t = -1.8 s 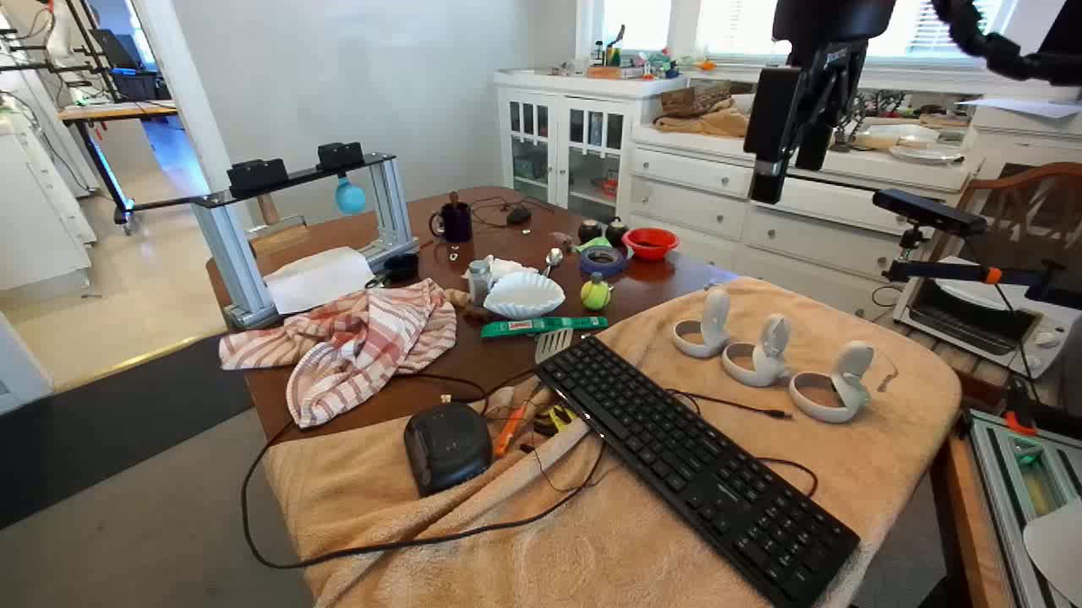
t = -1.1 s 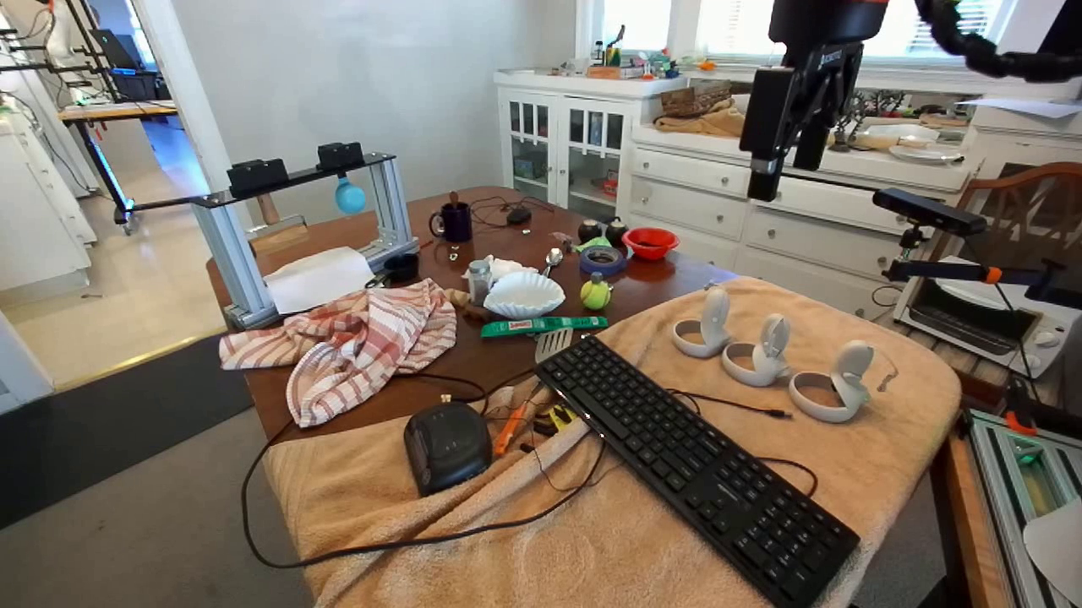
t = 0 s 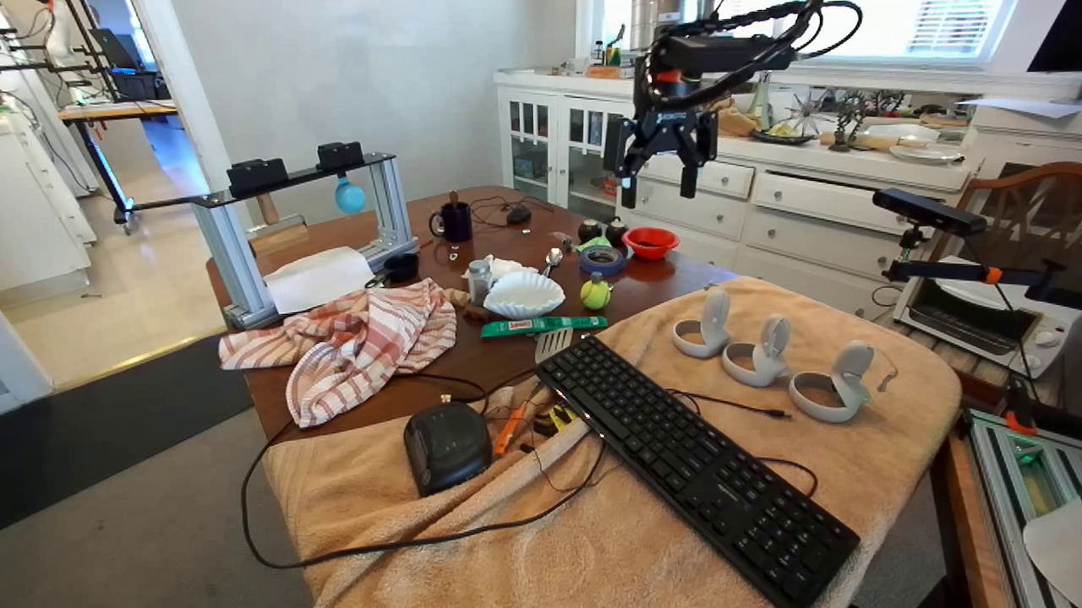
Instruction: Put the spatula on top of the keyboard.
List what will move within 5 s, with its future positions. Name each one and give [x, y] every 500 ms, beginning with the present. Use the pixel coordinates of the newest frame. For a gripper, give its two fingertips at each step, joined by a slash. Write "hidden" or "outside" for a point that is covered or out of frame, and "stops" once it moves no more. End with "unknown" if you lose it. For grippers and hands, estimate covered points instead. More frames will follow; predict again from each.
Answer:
gripper: [684, 198]/[630, 209] [638, 236]/[577, 251] [607, 278]/[547, 300] [595, 308]/[537, 334] [594, 307]/[536, 333] [593, 325]/[536, 349] [583, 350]/[529, 373] [565, 366]/[512, 387] [561, 380]/[507, 405] [565, 384]/[512, 410] [563, 396]/[525, 415]

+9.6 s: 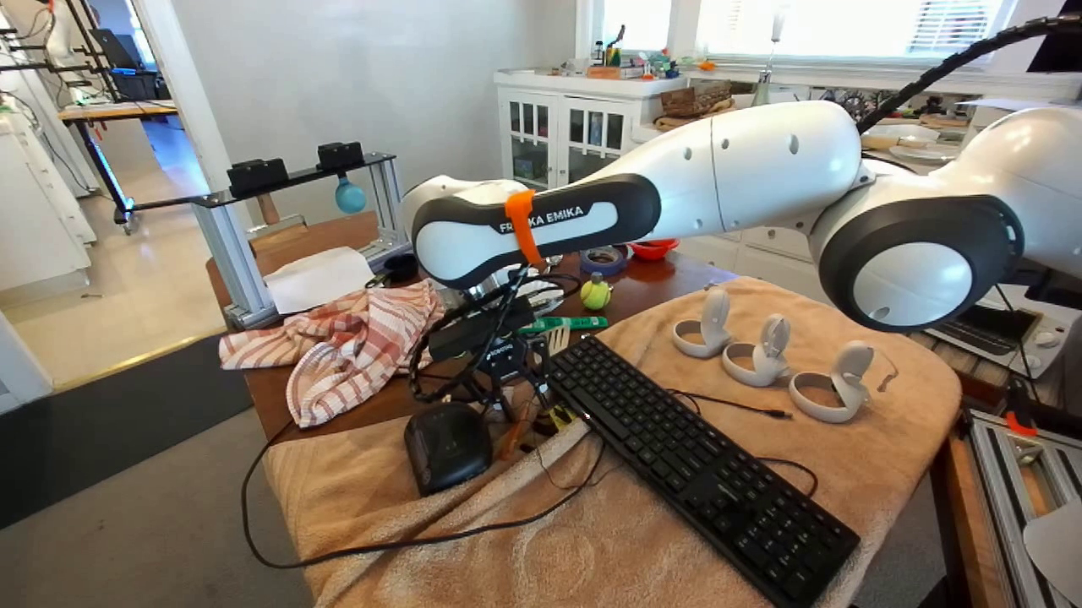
metal spatula with orange handle: [533, 393] [532, 393] [531, 392] [531, 390] [535, 383] [538, 375] [539, 367] [539, 360] [539, 352] [516, 334] [477, 330]
gripper: [546, 404]/[516, 417] [552, 399]/[516, 413] [547, 406]/[518, 418] [536, 411]/[525, 415] [533, 403]/[522, 408] [556, 389]/[547, 396] [568, 379]/[559, 386] [571, 374]/[563, 381] [565, 374]/[557, 381] [520, 349]/[510, 355] [484, 355]/[474, 361]

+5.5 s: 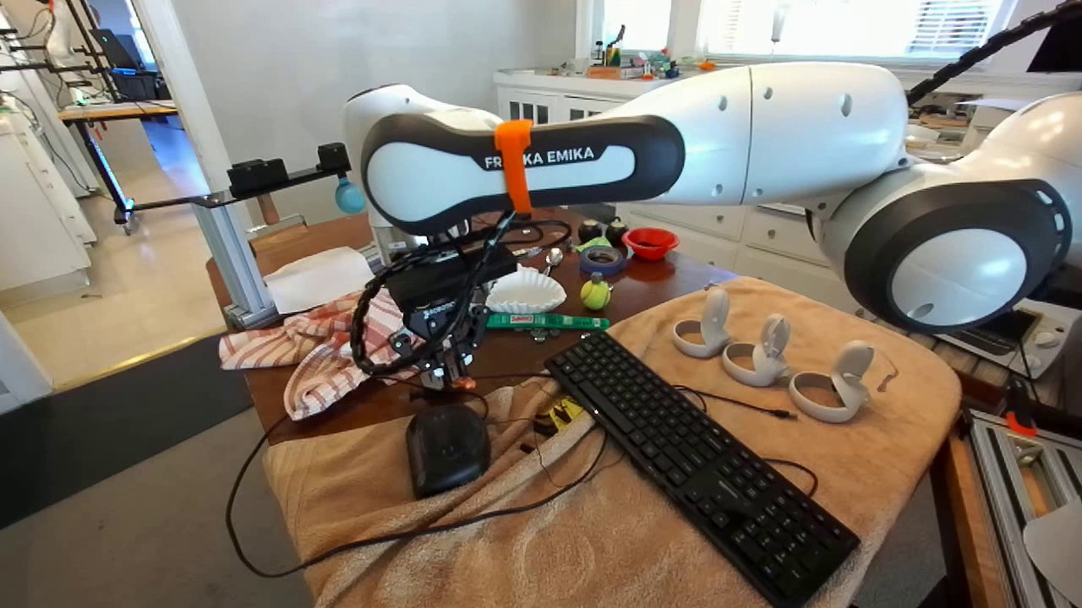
metal spatula with orange handle: [431, 375] [452, 376] [495, 373] [500, 365] [495, 353] [511, 339] [529, 297] [555, 280] [566, 278] [564, 286] [552, 314]
gripper: [465, 379]/[454, 384] [477, 370]/[465, 375] [507, 361]/[495, 366] [512, 354]/[500, 359] [505, 346]/[491, 352] [510, 335]/[495, 341] [523, 288]/[509, 291] [531, 273]/[520, 274] [536, 271]/[528, 271] [531, 281]/[525, 280] [521, 310]/[515, 308]

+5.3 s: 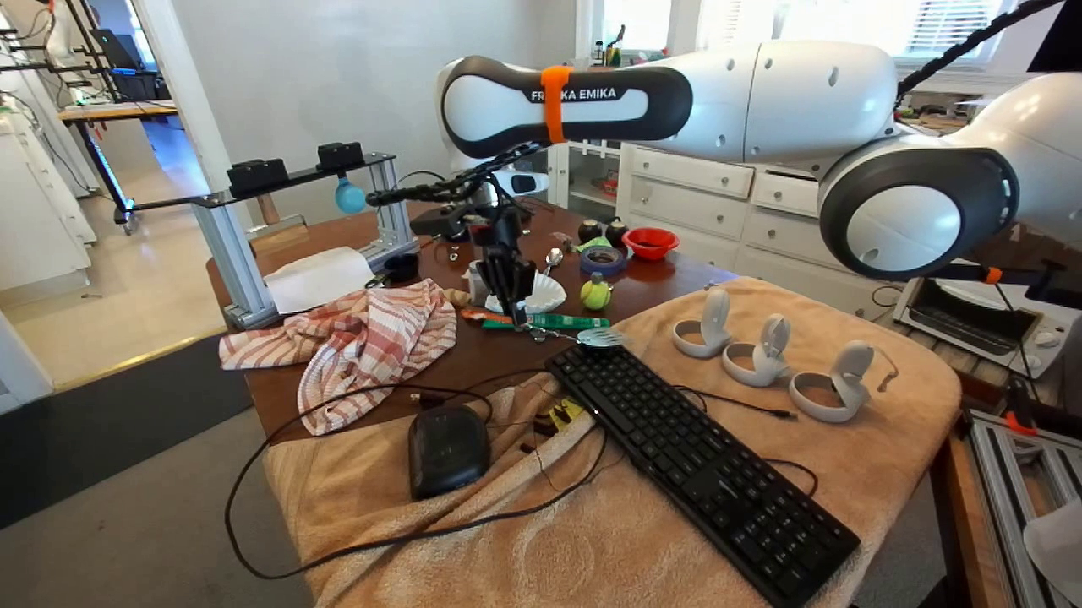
metal spatula with orange handle: [546, 329] [585, 326] [623, 322] [656, 319] [664, 318] [662, 324] [656, 329] [650, 330] [643, 331] [639, 332] [635, 334]
gripper: [522, 323]/[516, 321] [541, 330]/[535, 330] [592, 328]/[586, 329] [619, 321]/[615, 322] [628, 323]/[623, 323] [628, 330]/[624, 330] [619, 336]/[615, 335] [612, 336]/[608, 335] [606, 337]/[602, 336] stops

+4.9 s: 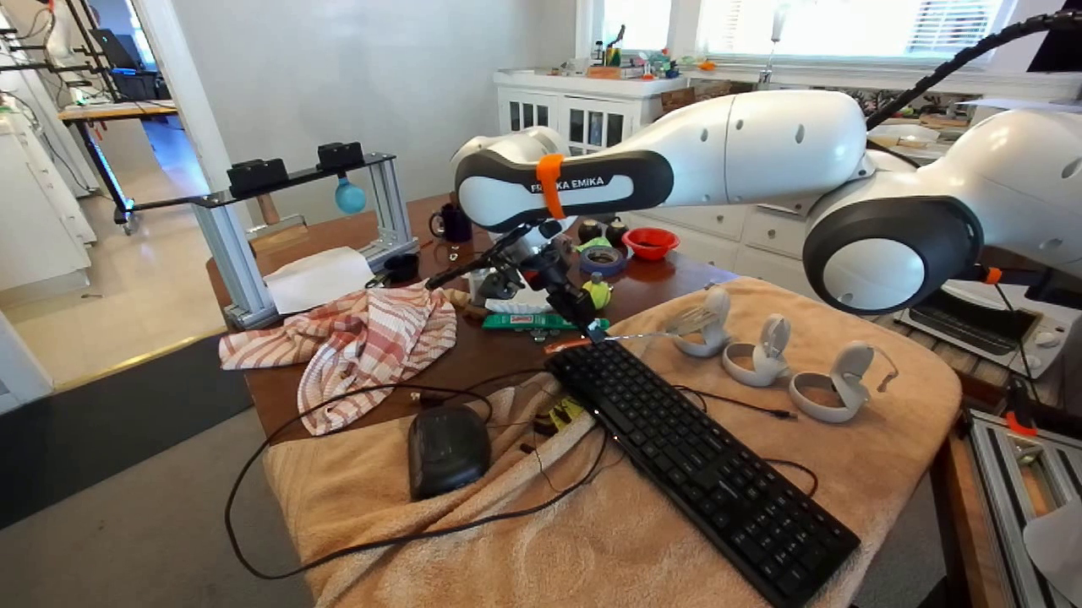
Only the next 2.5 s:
gripper: [601, 339]/[596, 338] [600, 343]/[595, 342] [601, 346]/[595, 345] [602, 347]/[596, 346] [604, 344]/[593, 342] [596, 325]/[568, 319]

